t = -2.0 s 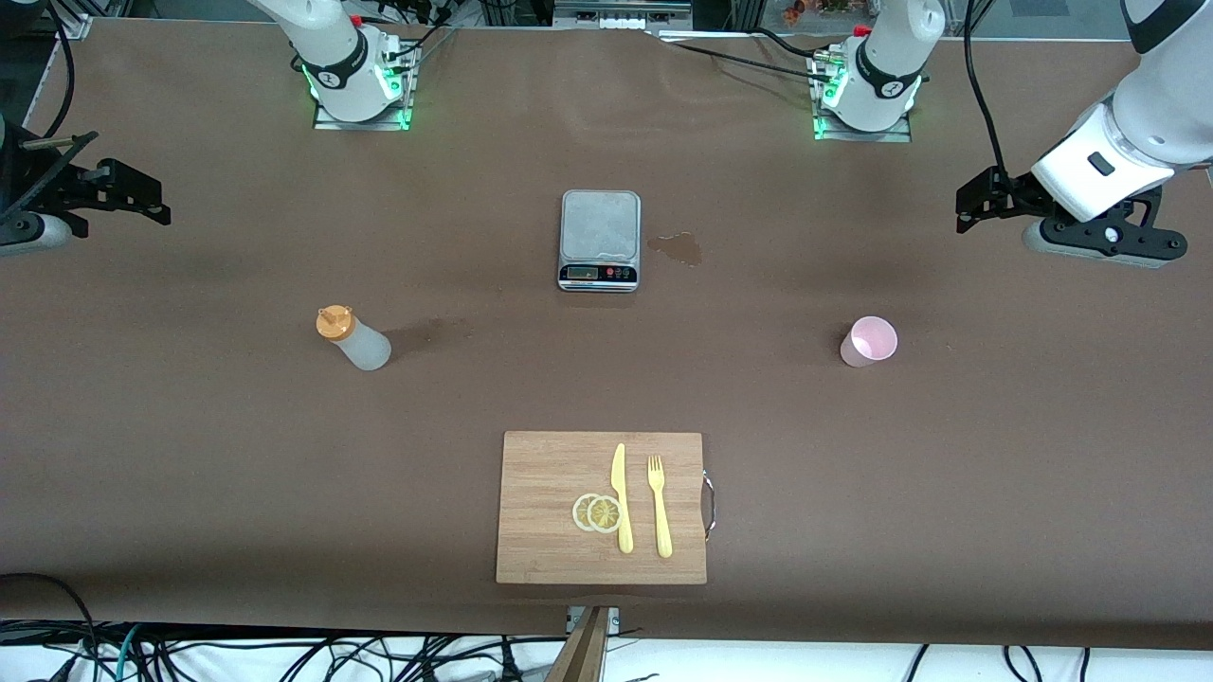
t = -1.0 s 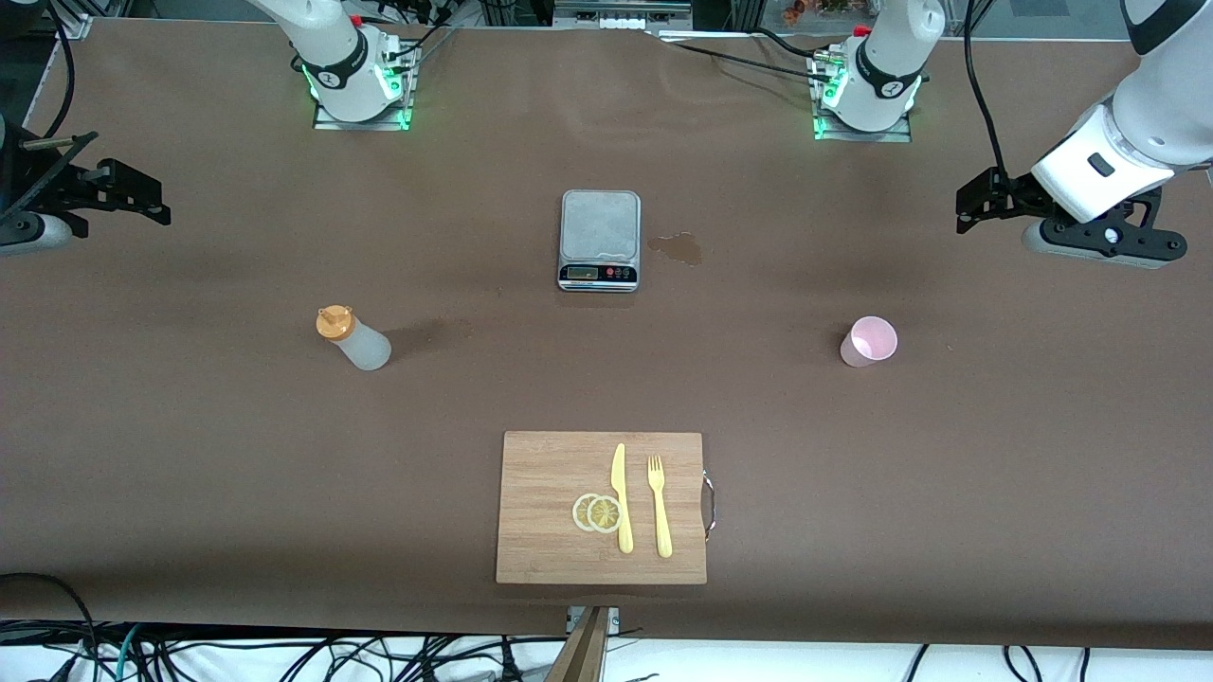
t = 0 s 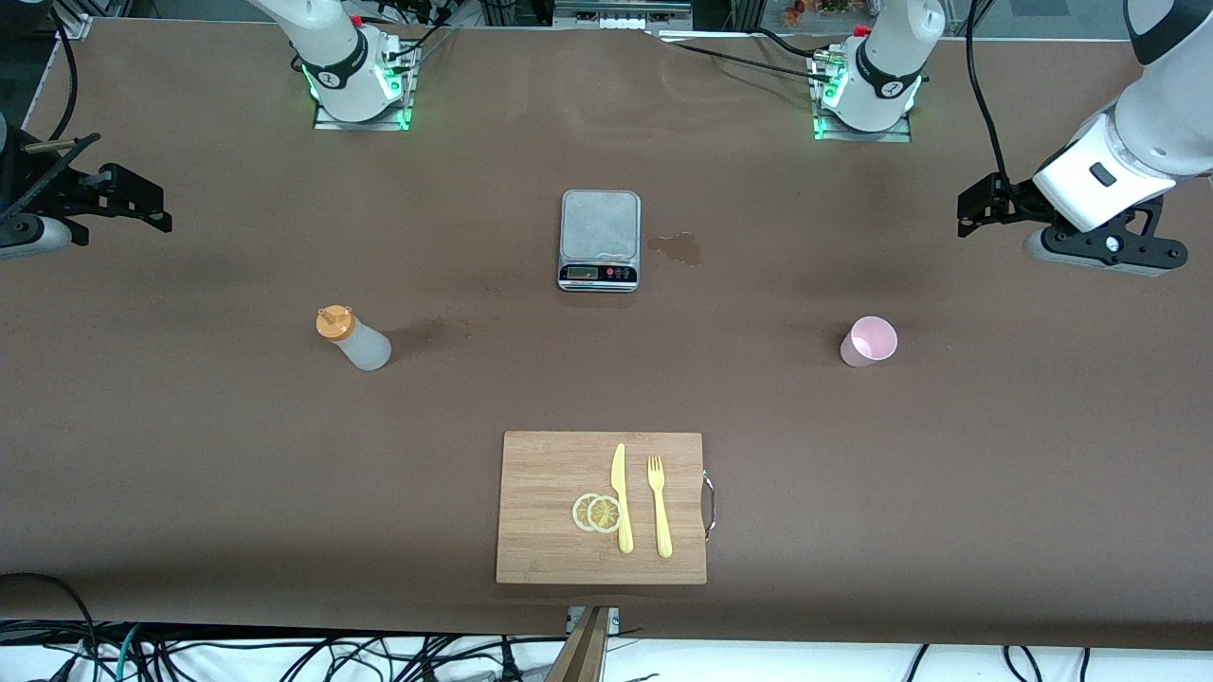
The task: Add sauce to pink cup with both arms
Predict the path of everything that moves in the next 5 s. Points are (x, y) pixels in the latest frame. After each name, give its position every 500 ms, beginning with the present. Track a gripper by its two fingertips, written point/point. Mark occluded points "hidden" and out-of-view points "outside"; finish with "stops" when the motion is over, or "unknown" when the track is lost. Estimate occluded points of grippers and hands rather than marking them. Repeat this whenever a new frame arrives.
pink cup: (868, 341) (868, 341) (868, 341) (868, 341) (867, 341) (865, 340) (859, 337) (794, 304) (661, 237) hidden hidden
robot's left gripper: (964, 229)/(1038, 240) (965, 232)/(1036, 246) (960, 287)/(1022, 303) (895, 308)/(948, 326) (886, 330)/(938, 347) (882, 346)/(907, 355) (888, 348)/(890, 349) (808, 316)/(810, 316) (672, 241)/(674, 242) (623, 216)/(626, 217) (616, 224)/(635, 227)
robot's right gripper: (88, 238)/(165, 226) (87, 239)/(165, 227) (91, 241)/(168, 229) (110, 243)/(186, 228) (116, 244)/(195, 228) stops

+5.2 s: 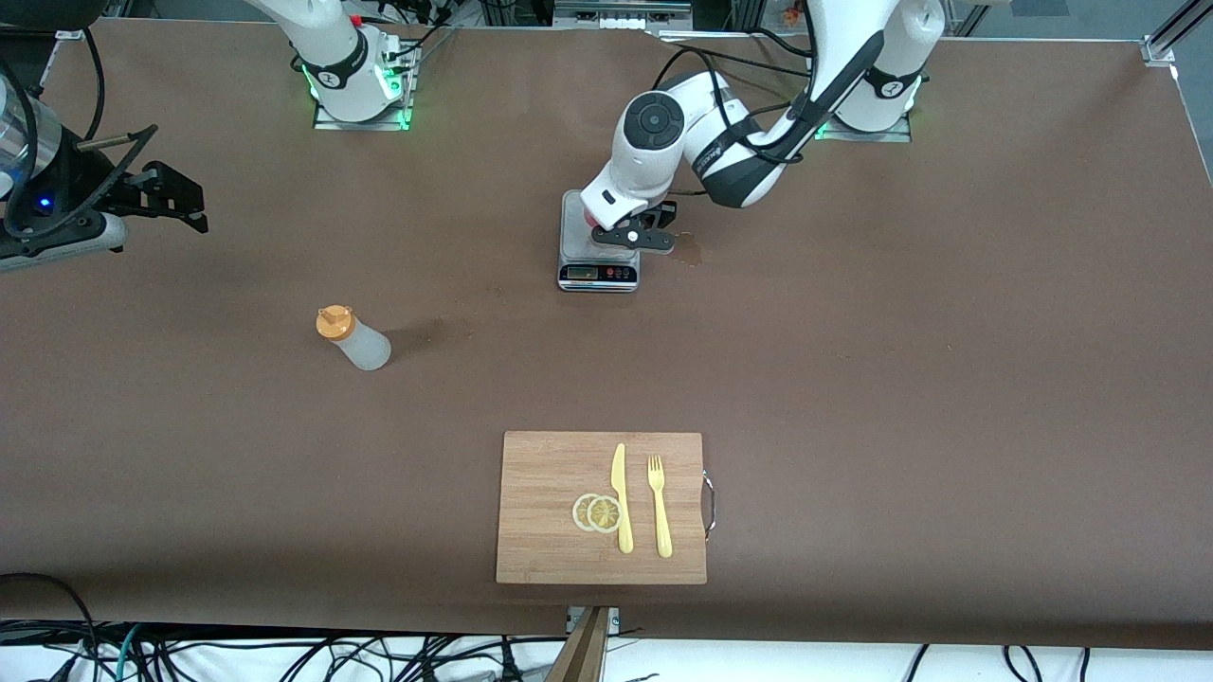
robot's left gripper: (613, 223)/(643, 226) (633, 189)/(691, 190) (717, 207)/(784, 207) (809, 229)/(880, 238) (936, 223)/(1013, 232) (959, 246)/(1032, 253) (956, 238)/(1030, 245) stops
robot's right gripper: (122, 244)/(201, 227) (120, 244)/(198, 227) (117, 245)/(196, 228) (120, 245)/(198, 228) (121, 245)/(200, 228) (121, 245)/(200, 228) (121, 245)/(200, 228) (122, 245)/(200, 227) (172, 236)/(245, 214) (219, 258)/(273, 211) (239, 300)/(260, 240)

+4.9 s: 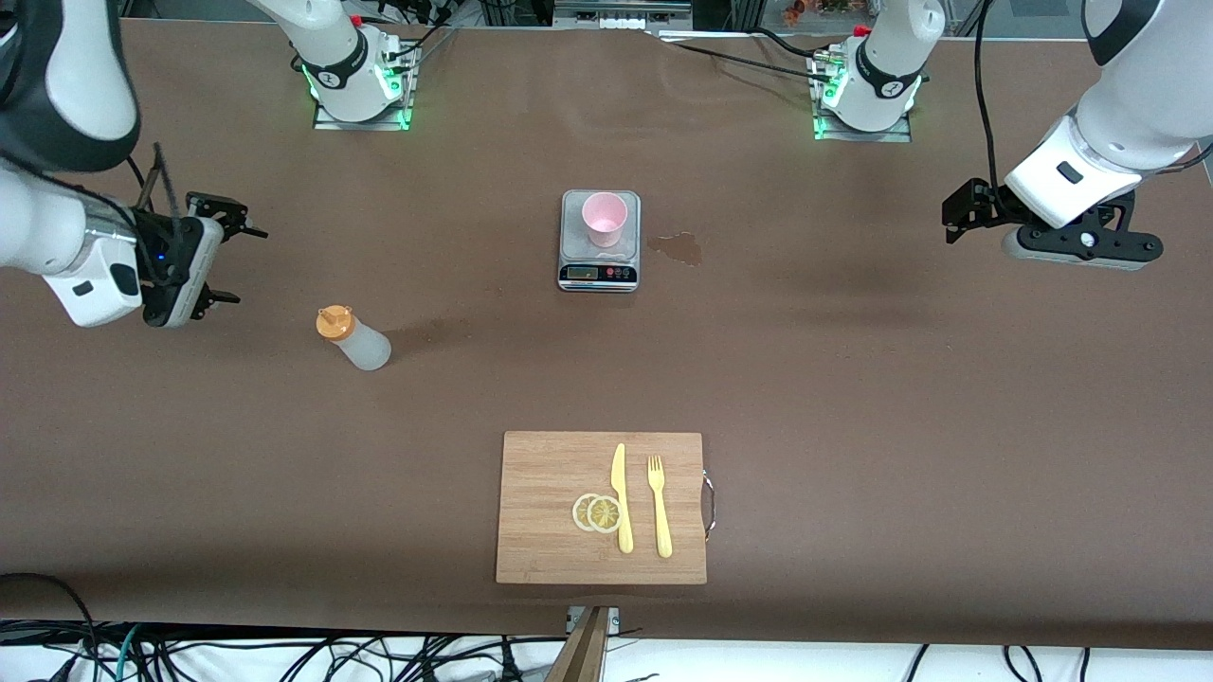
sauce bottle with orange cap: (354, 339) (354, 339) (354, 339) (355, 339) (362, 335) (366, 333) (376, 332) (386, 331) (396, 330) (427, 318) (456, 278)
robot's right gripper: (235, 296)/(261, 237) (272, 330)/(272, 272) (315, 352)/(311, 300) (331, 349)/(327, 300) (356, 350)/(352, 302) (362, 350)/(359, 302) (386, 349)/(382, 302) (398, 334)/(396, 311) (423, 327)/(420, 312) (453, 328)/(449, 317) (477, 286)/(473, 274)

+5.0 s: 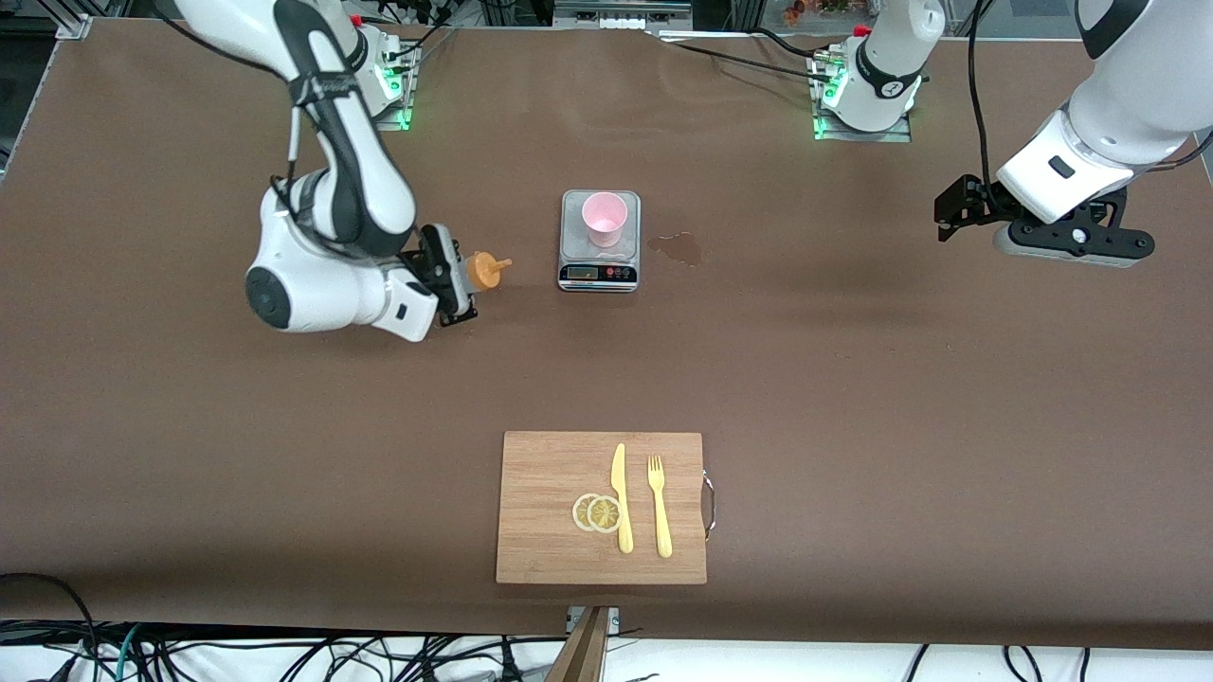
sauce bottle with orange cap: (457, 277) (473, 238) (490, 215) (501, 205) (508, 203) (516, 200) (520, 199) (524, 201) (527, 203) (527, 203) hidden
robot's right gripper: (477, 285)/(474, 273) (481, 244)/(480, 232) (504, 218)/(505, 206) (513, 207)/(514, 196) (518, 203)/(520, 192) (524, 210)/(525, 199) (520, 213)/(521, 202) (522, 215)/(523, 204) (525, 215)/(526, 204) (523, 215)/(525, 204) (495, 234)/(495, 222)

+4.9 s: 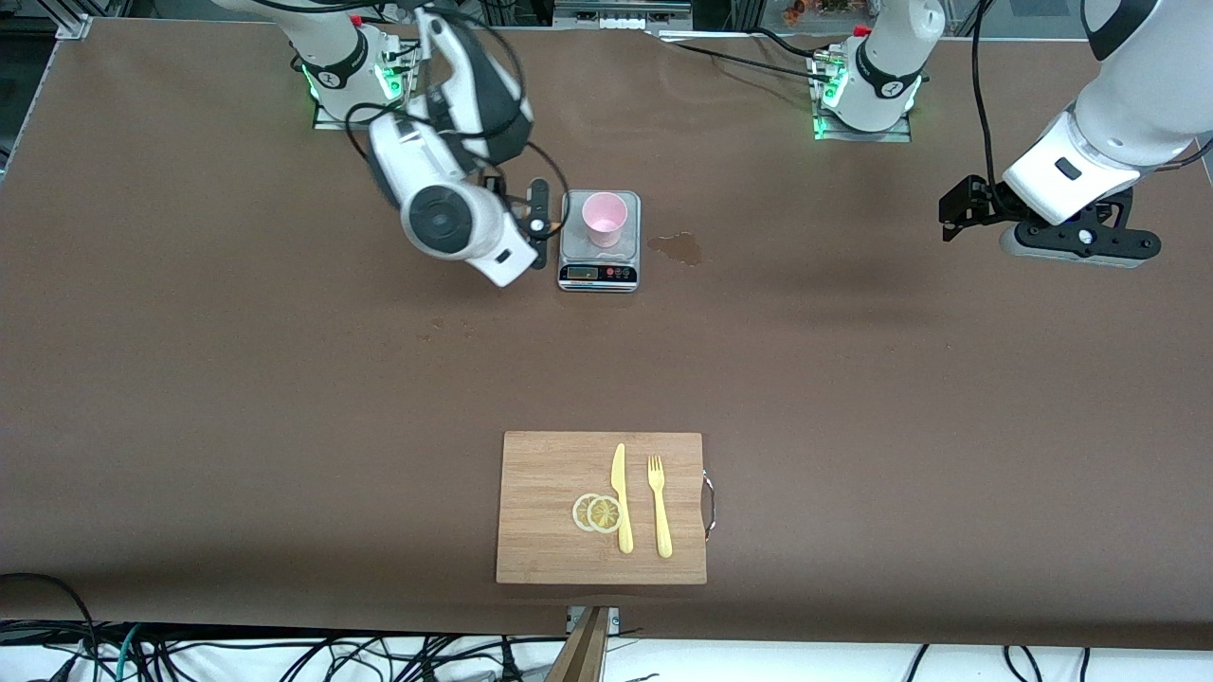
sauce bottle with orange cap: hidden (420, 258) (347, 285) (350, 303) (364, 309) (372, 310) stops
robot's right gripper: (500, 230)/(500, 218) (438, 263)/(436, 251) (376, 289)/(373, 277) (376, 303)/(373, 292) (391, 303)/(389, 293) (398, 305)/(396, 294) (392, 327)/(383, 285) (318, 331)/(308, 286) (212, 340)/(206, 286) (166, 310)/(171, 248) (158, 280)/(185, 217)

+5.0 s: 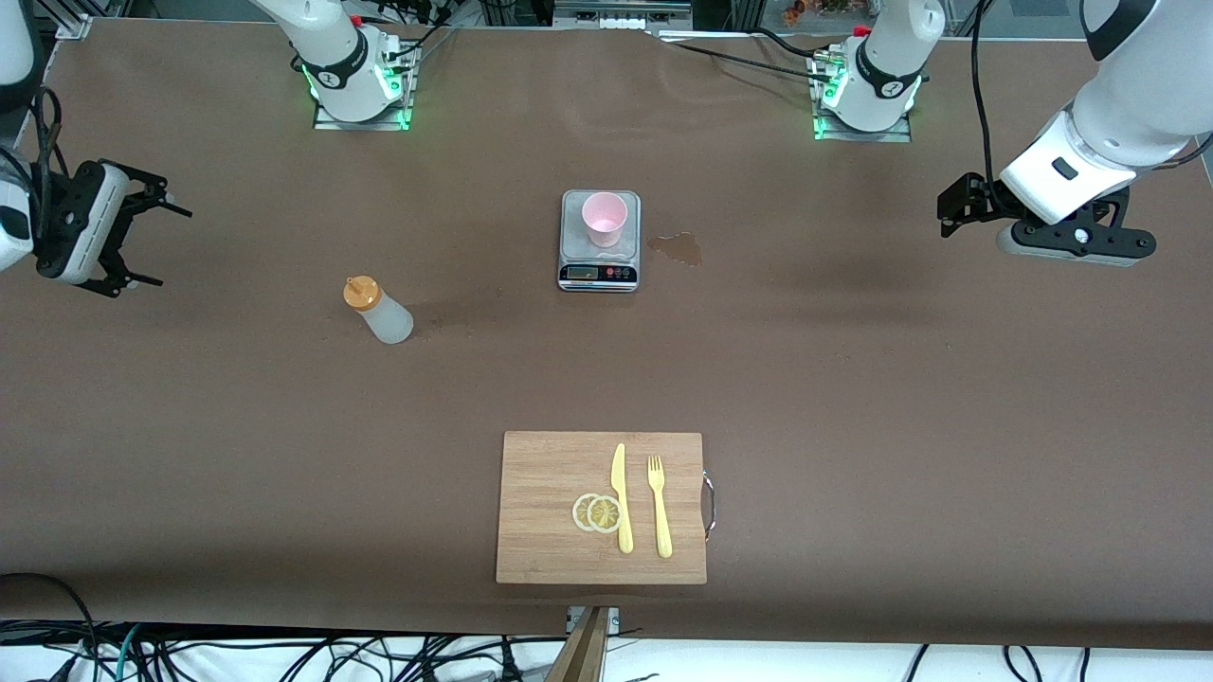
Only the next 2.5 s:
robot's right gripper: (158, 279)/(186, 216) (175, 243)/(232, 206) (144, 209)/(221, 194) (111, 205)/(188, 190) stops

